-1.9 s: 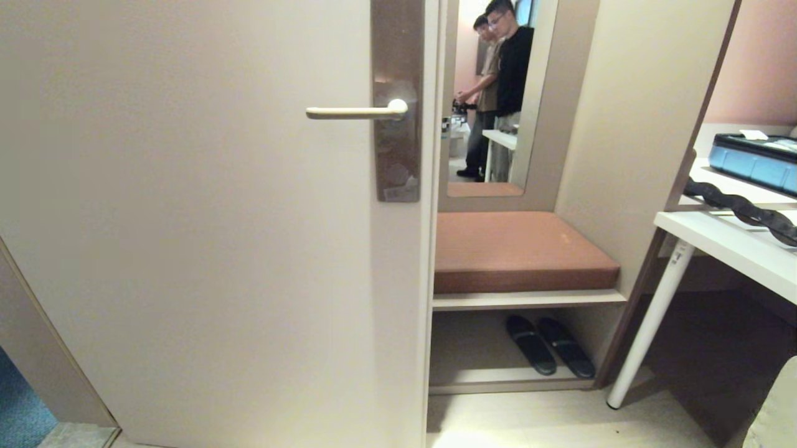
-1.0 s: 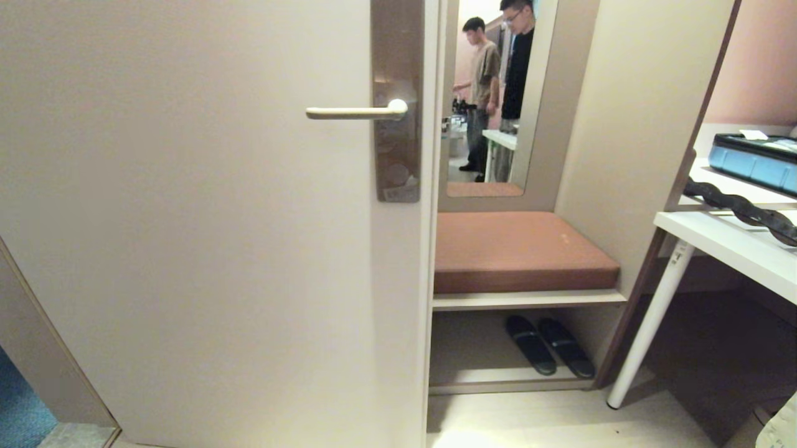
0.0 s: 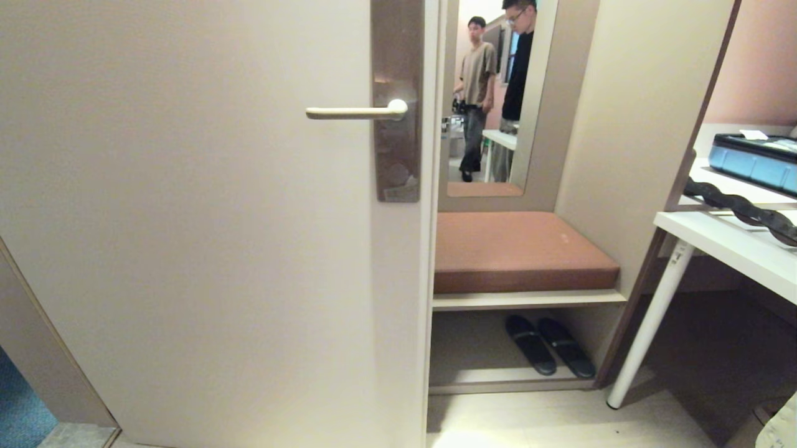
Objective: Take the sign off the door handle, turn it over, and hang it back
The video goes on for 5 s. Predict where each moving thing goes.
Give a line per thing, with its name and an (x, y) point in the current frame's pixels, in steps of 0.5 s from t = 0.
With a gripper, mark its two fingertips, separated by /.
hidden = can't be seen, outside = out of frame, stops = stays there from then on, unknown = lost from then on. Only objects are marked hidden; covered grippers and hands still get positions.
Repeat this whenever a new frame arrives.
beige door hanger sign: (792, 438) (792, 438) (792, 438) (792, 438) (792, 438) (792, 438) (792, 438) hidden hidden hidden (796, 299)
robot's left gripper: outside outside outside outside outside outside outside outside outside outside (21, 439)/(22, 439)

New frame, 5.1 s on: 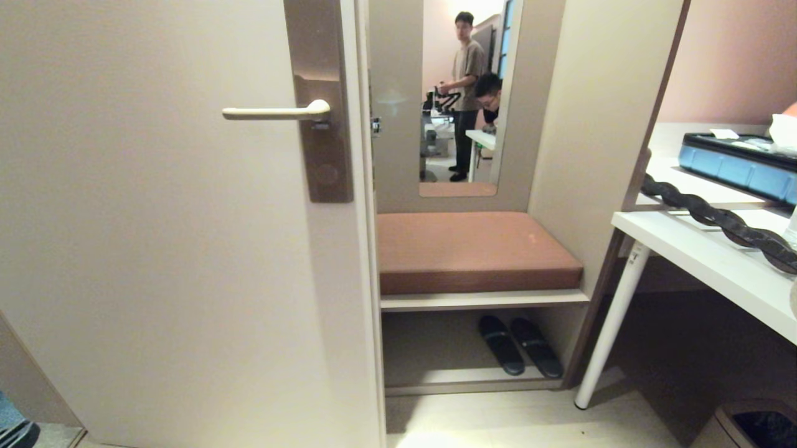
beige door hanger sign: (796, 299) (785, 178) (742, 128) (661, 130) (579, 133) (533, 146) (516, 163) (505, 178) (489, 179) (472, 173) (458, 173)
robot's left gripper: (26, 424)/(28, 425) (126, 347)/(127, 348) (234, 308)/(235, 309) (315, 273)/(316, 274) (384, 271)/(384, 272) (421, 251)/(422, 252) (427, 258)/(428, 259) (419, 246)/(448, 263) (421, 237)/(463, 261) (432, 238)/(478, 270) (444, 234)/(491, 267)
robot's right gripper: outside outside (735, 161)/(736, 161) (656, 167)/(656, 167) (569, 160)/(569, 159) (532, 190)/(532, 189) (517, 202)/(517, 201) (508, 217)/(508, 216) (498, 209)/(498, 208) (473, 211)/(473, 210) (455, 218)/(455, 217)

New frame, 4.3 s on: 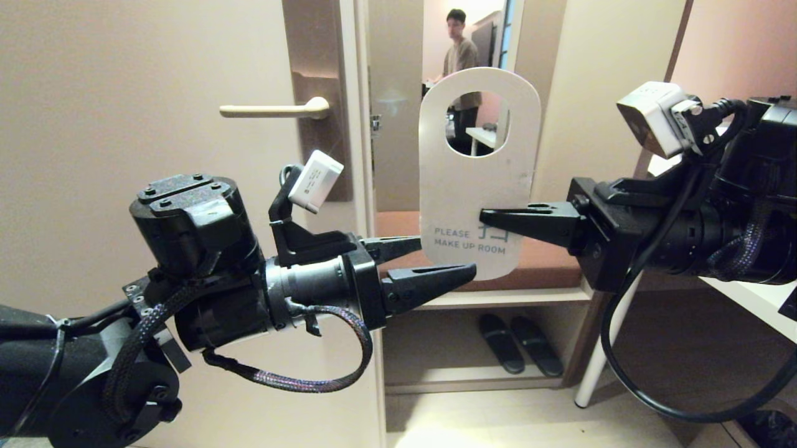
beige door hanger sign: (478, 173) (465, 173) (451, 173) (438, 173) (433, 195) (447, 197) (454, 194) (454, 197) (449, 205) (451, 213) (459, 216)
robot's left gripper: (424, 241)/(470, 267) (438, 233)/(485, 264) (446, 237)/(495, 271) (447, 234)/(497, 269) (448, 244)/(495, 280) (444, 246)/(486, 277) (454, 256)/(494, 299) (479, 255)/(529, 307) (486, 255)/(537, 312) (473, 254)/(515, 296) (453, 242)/(490, 273)
robot's right gripper: (482, 208)/(482, 207) (465, 216)/(465, 215) (450, 220)/(450, 219) (446, 216)/(446, 215) (444, 232)/(444, 231) (459, 236)/(459, 235) (462, 241)/(461, 240) (462, 245)/(461, 244) (462, 243)/(462, 242) (466, 247)/(466, 246) (482, 242)/(482, 241)

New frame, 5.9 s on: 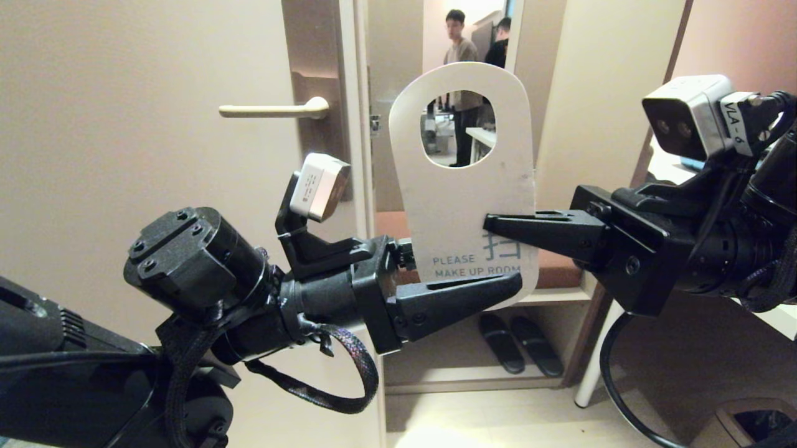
beige door hanger sign: (466, 183) (455, 185) (453, 183) (453, 184) (451, 184) (446, 180) (432, 172) (363, 178) (184, 221) (140, 239) (95, 256)
robot's left gripper: (472, 238)/(515, 278) (490, 242)/(538, 292) (491, 252)/(537, 305) (495, 259)/(527, 296) (506, 268)/(510, 272) (505, 264)/(508, 268) (493, 258)/(497, 262) (452, 274)/(455, 279) (354, 304)/(354, 311) (271, 313)/(270, 320) (237, 311)/(237, 317)
robot's right gripper: (485, 214)/(484, 213) (476, 217)/(476, 216) (476, 214)/(475, 213) (475, 214)/(475, 213) (475, 217)/(475, 216) (476, 230)/(473, 220) (510, 230)/(499, 197) (623, 212)/(611, 180) (682, 249)/(687, 234) (732, 307)/(733, 307) (777, 397)/(779, 397)

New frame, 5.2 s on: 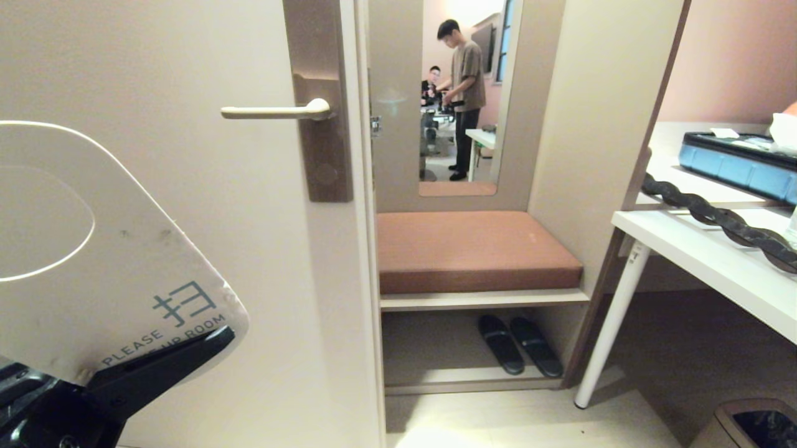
beige door hanger sign: (77, 263) (69, 271) (62, 272) (59, 264) (101, 273) (159, 263) (191, 243) (201, 227) (203, 212) (206, 198) (208, 183)
robot's left gripper: (231, 320)/(231, 326) (219, 325)/(220, 331) (215, 321)/(215, 327) (208, 312)/(209, 318) (201, 316)/(205, 320) (206, 298)/(211, 300) (217, 284)/(222, 286) (210, 266)/(216, 267) (214, 262)/(220, 263) (216, 257)/(221, 256) (226, 236)/(231, 233)
robot's right gripper: (792, 439)/(793, 439) outside outside stops

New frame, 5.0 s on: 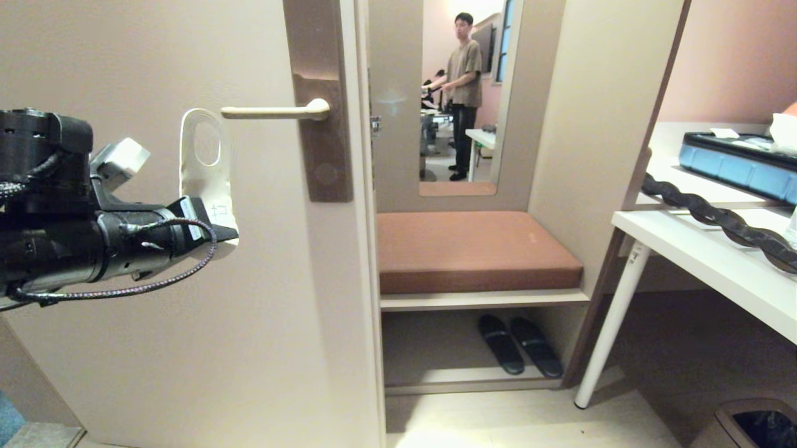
beige door hanger sign: (208, 183) (215, 179) (222, 175) (229, 174) (233, 179) (232, 164) (233, 149) (238, 143) (252, 145) (267, 147) (279, 144)
robot's left gripper: (226, 236)/(231, 233) (244, 218)/(248, 215) (240, 227)/(245, 223) (247, 221)/(252, 218) (247, 225)/(251, 222) (250, 209)/(254, 206) (250, 194)/(254, 191) (254, 189)/(258, 187) (265, 197)/(269, 195) (281, 194)/(285, 192) (296, 191)/(300, 189)

